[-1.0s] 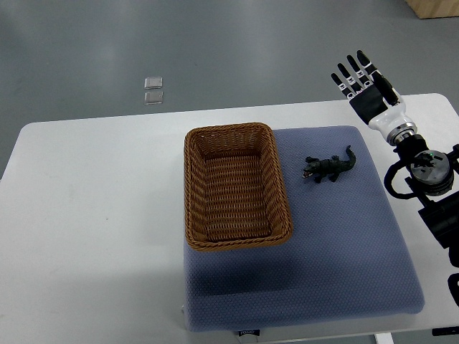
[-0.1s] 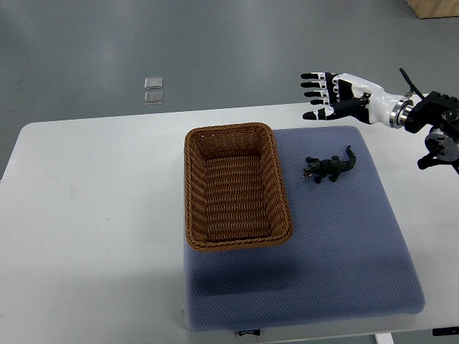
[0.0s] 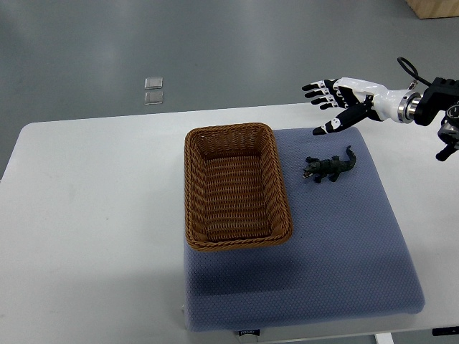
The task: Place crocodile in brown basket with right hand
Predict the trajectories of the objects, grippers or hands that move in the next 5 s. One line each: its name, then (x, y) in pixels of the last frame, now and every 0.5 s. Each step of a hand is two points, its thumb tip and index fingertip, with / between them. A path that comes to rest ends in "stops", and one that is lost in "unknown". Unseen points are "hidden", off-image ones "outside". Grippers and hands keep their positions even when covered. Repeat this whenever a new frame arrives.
dark toy crocodile: (329, 166) (329, 166) (329, 166) (329, 166) (331, 155) (333, 144) (333, 127) (312, 104) (245, 143) (228, 171) (230, 182)
right robot hand: (314, 132)/(319, 107) (349, 155)/(320, 123) (332, 169)/(311, 136) (330, 181)/(316, 147) (335, 169)/(319, 140) (340, 158)/(323, 134) (343, 140)/(325, 120) (325, 117)/(304, 95) (255, 153)/(235, 133) (236, 180)/(217, 161) (238, 185)/(217, 163)

